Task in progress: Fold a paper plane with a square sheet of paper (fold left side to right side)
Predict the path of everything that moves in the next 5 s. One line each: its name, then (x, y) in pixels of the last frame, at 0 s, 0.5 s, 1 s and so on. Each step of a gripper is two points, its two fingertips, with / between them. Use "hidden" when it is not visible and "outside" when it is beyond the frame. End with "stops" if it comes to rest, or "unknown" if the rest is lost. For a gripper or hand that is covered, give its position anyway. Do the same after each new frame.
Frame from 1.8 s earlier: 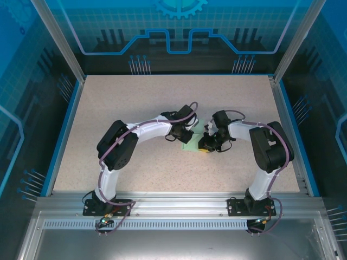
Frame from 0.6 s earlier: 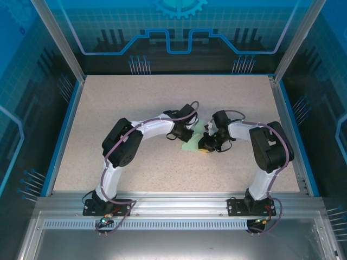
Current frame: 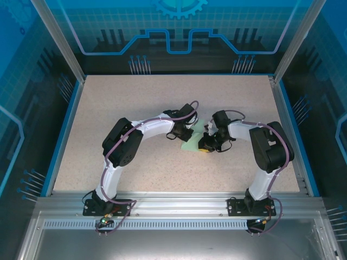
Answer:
robot's left gripper: (184, 135)/(186, 137) (184, 136)/(186, 137) (184, 136)/(186, 137) (184, 136)/(186, 137) (184, 136)/(185, 137) (184, 136)/(185, 137) (184, 136)/(185, 137) (184, 136)/(185, 136) (183, 136)/(185, 137) (180, 130)/(186, 134) (187, 145)/(192, 147)
robot's right gripper: (199, 149)/(200, 150) (199, 149)/(200, 150) (199, 148)/(201, 149) (199, 149)/(201, 150) (199, 149)/(201, 150) (198, 140)/(200, 141) (193, 131)/(194, 132) (192, 135)/(194, 135) stops

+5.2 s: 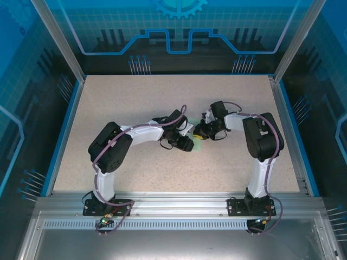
robot's right gripper: (193, 135)/(194, 136) (193, 135)/(194, 136) (193, 135)/(194, 136) (193, 135)/(194, 136) (193, 135)/(194, 136) (193, 135)/(194, 136) (194, 135)/(195, 135) (188, 142)/(188, 142) (189, 142)/(189, 142) (198, 137)/(198, 137) (199, 130)/(199, 131)

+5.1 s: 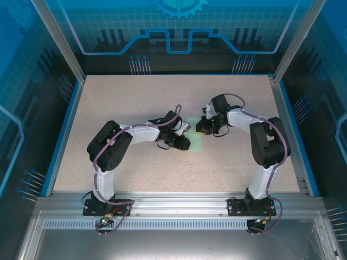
robot's left gripper: (183, 146)/(188, 148) (183, 147)/(188, 149) (187, 144)/(192, 146) (186, 147)/(191, 149) (184, 150)/(189, 151) (181, 151)/(185, 153) (185, 147)/(190, 149) (182, 150)/(187, 151) (175, 152)/(181, 153) (179, 141)/(187, 142) (185, 137)/(186, 137)
robot's right gripper: (196, 132)/(197, 132) (192, 138)/(192, 139) (192, 138)/(192, 139) (192, 138)/(192, 139) (192, 139)/(192, 139) (192, 139)/(192, 139) (192, 139)/(192, 139) (192, 139)/(192, 139) (191, 138)/(192, 139) (199, 126)/(206, 129) (199, 133)/(207, 137)

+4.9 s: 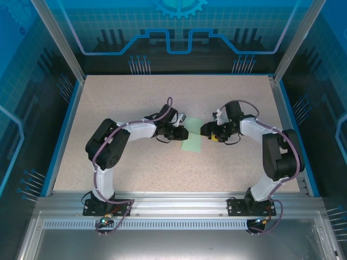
light green paper sheet: (193, 134) (192, 134) (192, 133) (195, 117) (195, 90) (188, 86) (186, 93) (185, 99) (180, 110) (180, 129) (181, 134)
robot's left gripper: (185, 137)/(187, 137) (182, 136)/(183, 136) (180, 136)/(183, 136) (160, 126)/(172, 124) (170, 109)/(176, 109) (184, 106)/(187, 108) (185, 108)/(186, 108) (182, 113)/(182, 113) (175, 123)/(176, 123) (173, 139)/(175, 141) (184, 142)/(198, 148)
robot's right gripper: (200, 134)/(208, 138) (194, 135)/(201, 139) (189, 134)/(192, 136) (194, 119)/(194, 119) (198, 92)/(198, 92) (187, 97)/(187, 97) (187, 98)/(187, 98) (203, 97)/(209, 96) (225, 128)/(242, 134) (230, 126)/(247, 135) (227, 129)/(243, 137)

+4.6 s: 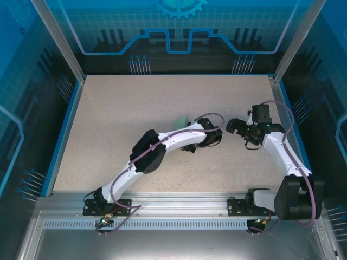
robot's left gripper: (174, 142)/(178, 144) (184, 138)/(199, 143) (157, 134)/(171, 129) (160, 133)/(173, 128) (165, 137)/(176, 132) (170, 140)/(179, 135) (172, 141)/(180, 137) (174, 141)/(181, 138) (174, 141)/(178, 139) stops
robot's right gripper: (230, 128)/(246, 136) (224, 127)/(240, 135) (185, 123)/(193, 126) (181, 121)/(189, 124) (184, 124)/(191, 126) (184, 125)/(191, 126) (184, 125)/(191, 126) (184, 124)/(191, 126) (184, 124)/(191, 126) (185, 124)/(195, 125) (184, 156)/(193, 148)

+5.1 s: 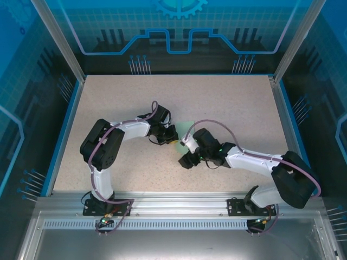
robot's left gripper: (177, 141)/(177, 141) (177, 140)/(177, 140) (177, 141)/(177, 140) (170, 141)/(177, 138) (170, 128)/(175, 125) (184, 130)/(189, 128) (184, 133)/(188, 131) (187, 133)/(191, 131) (192, 130)/(197, 128) (191, 134)/(196, 132) (191, 134)/(195, 132)
robot's right gripper: (181, 160)/(189, 150) (176, 157)/(181, 148) (176, 150)/(178, 147) (177, 149)/(177, 149) (178, 150)/(178, 150) (178, 150)/(178, 150) (178, 150)/(178, 150) (179, 150)/(179, 150) (179, 150)/(179, 150) (180, 148)/(180, 148) (184, 145)/(184, 145)

